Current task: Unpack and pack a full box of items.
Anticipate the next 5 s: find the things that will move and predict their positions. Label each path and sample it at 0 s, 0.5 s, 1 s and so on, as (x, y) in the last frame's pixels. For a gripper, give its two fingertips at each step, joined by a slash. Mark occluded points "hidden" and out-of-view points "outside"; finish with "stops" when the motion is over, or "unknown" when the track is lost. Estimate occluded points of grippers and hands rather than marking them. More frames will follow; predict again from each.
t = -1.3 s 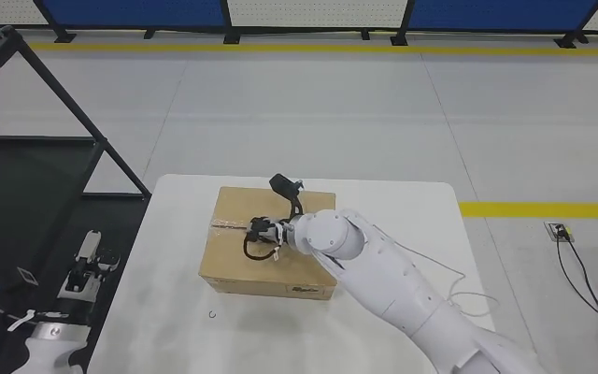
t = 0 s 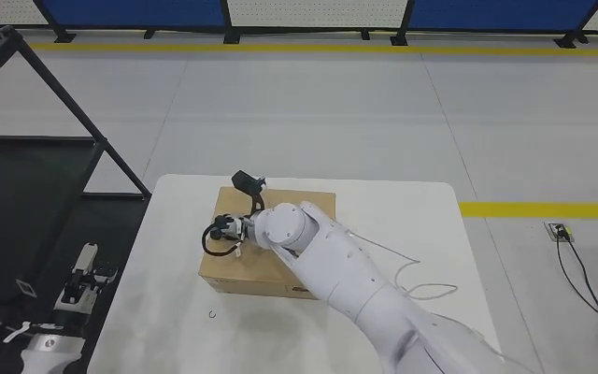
robot's left gripper: (104, 264)/(89, 245) (119, 255)/(109, 236) (131, 250)/(124, 232) (140, 248)/(137, 230) (138, 249)/(134, 231) (139, 246)/(136, 229) (148, 243)/(146, 227) stops
robot's right gripper: (210, 225)/(210, 225) (226, 220)/(226, 220) (245, 218)/(246, 218) (282, 227)/(282, 227) (271, 227)/(272, 227) (278, 222)/(278, 222) (303, 221)/(304, 221) (329, 220)/(329, 220) (342, 228)/(342, 228) (334, 229)/(334, 230) (336, 228)/(336, 228)

